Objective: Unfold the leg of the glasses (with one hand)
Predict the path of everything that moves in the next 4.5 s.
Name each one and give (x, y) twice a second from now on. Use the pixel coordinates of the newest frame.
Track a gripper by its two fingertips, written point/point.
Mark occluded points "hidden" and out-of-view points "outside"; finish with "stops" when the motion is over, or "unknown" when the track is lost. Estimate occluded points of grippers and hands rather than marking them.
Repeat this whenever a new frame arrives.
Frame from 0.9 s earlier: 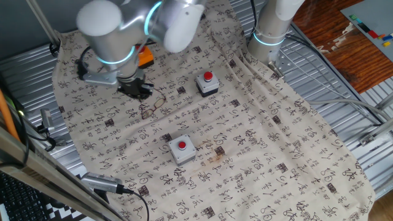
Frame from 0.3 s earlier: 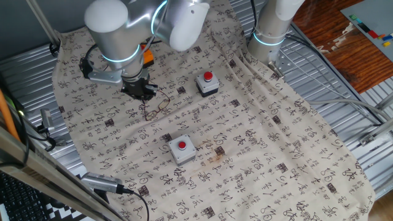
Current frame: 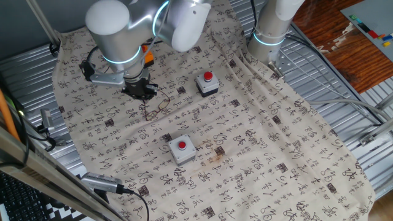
gripper: (146, 101)/(145, 101) (142, 101)/(142, 101) (141, 103)/(141, 103) (141, 103)/(140, 103) (141, 104)/(139, 104) (145, 103)/(135, 102) (137, 93)/(130, 93) (132, 88)/(132, 88) (134, 86)/(134, 86) (122, 83)/(122, 83)

